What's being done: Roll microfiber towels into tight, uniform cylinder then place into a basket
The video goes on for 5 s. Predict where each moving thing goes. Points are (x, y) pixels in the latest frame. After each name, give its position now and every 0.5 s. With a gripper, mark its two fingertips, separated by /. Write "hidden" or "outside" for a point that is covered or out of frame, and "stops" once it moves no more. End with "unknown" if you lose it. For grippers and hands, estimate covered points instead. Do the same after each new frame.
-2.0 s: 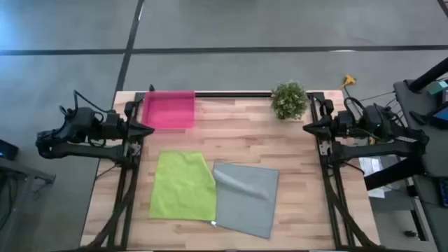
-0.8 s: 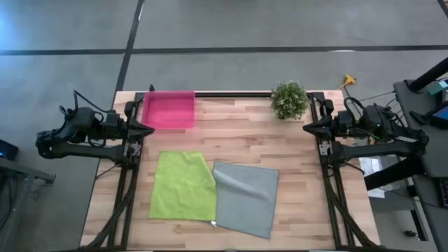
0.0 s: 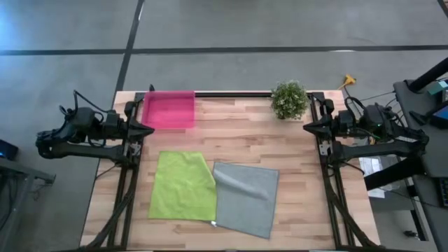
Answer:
gray microfiber towel: (244, 198) (244, 198) (244, 198) (244, 198) (244, 198) (244, 198) (244, 198) (244, 198) (244, 196) (247, 194) (250, 190)
robot's left gripper: (164, 133)/(164, 133) (164, 132)/(164, 132) (156, 115)/(156, 115) (168, 98)/(168, 98) (208, 123)/(208, 124) (216, 133)/(217, 138) (215, 131)/(217, 136) (215, 130)/(216, 136) (215, 131)/(216, 137) (226, 137)/(226, 142) (220, 148)/(220, 153)
robot's right gripper: (302, 128)/(302, 127) (278, 121)/(278, 121) (257, 117)/(257, 117) (257, 137)/(258, 136) (276, 159)/(280, 154) (275, 165)/(279, 161) (273, 175)/(276, 169) (273, 174)/(275, 171) (274, 171)/(274, 171) (279, 167)/(279, 167) (281, 163)/(281, 163)

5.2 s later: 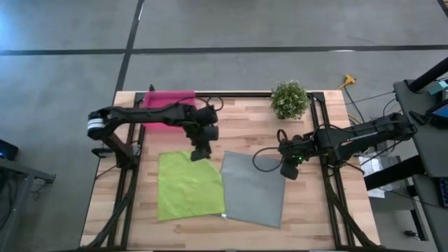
green microfiber towel: (188, 186) (189, 186) (189, 186) (190, 185) (190, 185) (188, 185) (183, 186) (176, 188) (169, 189) stops
robot's left gripper: (209, 154)/(209, 159) (188, 175)/(188, 180) (165, 182)/(165, 187) (177, 177)/(177, 182) (195, 177)/(196, 181) (169, 186)/(169, 192) (184, 178)/(185, 184) (182, 192)/(183, 197) (162, 191)/(162, 197) (182, 178)/(182, 185) (221, 142)/(222, 147)
robot's right gripper: (283, 162)/(283, 162) (282, 160)/(282, 160) (282, 158)/(282, 158) (282, 158)/(282, 157) (282, 157)/(282, 157) (282, 158)/(282, 158) (283, 158)/(283, 158) (282, 158)/(282, 158) (281, 155)/(281, 155) (274, 154)/(274, 154) (273, 156)/(273, 156)

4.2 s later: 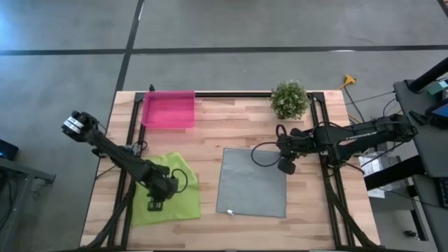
robot's left gripper: (166, 192)/(165, 198) (201, 156)/(202, 162) (228, 147)/(228, 152) (240, 141)/(239, 149) (249, 146)/(247, 154) (235, 146)/(234, 153) (226, 146)/(225, 154) (227, 144)/(226, 151) (226, 148)/(226, 148) (223, 137)/(223, 137) (221, 157)/(221, 157)
robot's right gripper: (279, 154)/(279, 154) (274, 156)/(274, 156) (273, 157)/(273, 157) (272, 156)/(272, 156) (270, 150)/(270, 150) (276, 152)/(276, 152) (277, 152)/(277, 152) (277, 152)/(277, 152) (278, 150)/(278, 150) (283, 145)/(283, 145) (284, 154)/(284, 154)

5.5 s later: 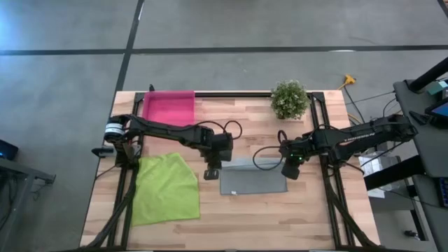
robot's left gripper: (220, 168)/(220, 168) (224, 175)/(224, 175) (220, 177)/(220, 177) (221, 178)/(221, 178) (222, 181)/(222, 181) (221, 184)/(221, 184) (220, 187)/(220, 187) (223, 187)/(223, 187) (222, 188)/(221, 193) (225, 171)/(224, 178) (227, 153)/(227, 160)
robot's right gripper: (285, 165)/(285, 165) (286, 170)/(286, 170) (284, 173)/(284, 173) (282, 177)/(282, 177) (283, 182)/(283, 182) (284, 182)/(284, 182) (283, 183)/(283, 183) (282, 184)/(283, 183) (282, 185)/(283, 182) (282, 184)/(284, 181) (284, 175)/(288, 172)

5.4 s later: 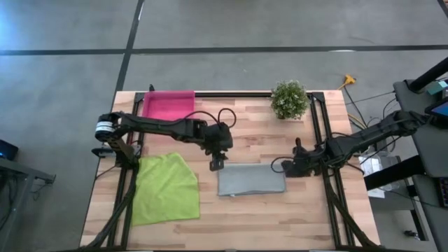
gray microfiber towel: (252, 179) (252, 179) (252, 179) (252, 179) (250, 179) (246, 179) (253, 181) (257, 183) (262, 184) (256, 186) (253, 186)
robot's left gripper: (226, 151)/(227, 157) (226, 150)/(226, 157) (225, 153)/(225, 160) (228, 152)/(229, 159) (228, 149)/(228, 156) (234, 142)/(235, 148) (248, 140)/(246, 141) (258, 123)/(254, 125) (257, 132)/(249, 135) (259, 142)/(250, 146) (260, 150)/(251, 154)
robot's right gripper: (286, 177)/(291, 177) (284, 190)/(292, 193) (277, 191)/(285, 193) (280, 186)/(286, 187) (278, 188)/(280, 188) (275, 187)/(275, 187) (274, 178)/(274, 178) (268, 162)/(268, 162) (272, 172)/(272, 172) (264, 174)/(264, 174) (262, 180)/(262, 180)

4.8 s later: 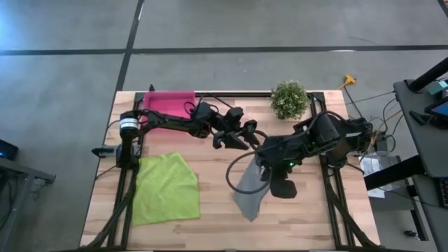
gray microfiber towel: (253, 187) (254, 184) (252, 189) (255, 188) (256, 187) (256, 186) (256, 186) (257, 186) (257, 187) (260, 184) (263, 181)
robot's left gripper: (258, 144)/(249, 148) (266, 152)/(258, 155) (267, 152)/(257, 152) (266, 159)/(256, 159) (267, 163)/(257, 164) (269, 159)/(260, 161) (267, 159)/(262, 160) (266, 151)/(264, 151) (264, 151)/(263, 151) (260, 146)/(260, 146) (248, 144)/(248, 144)

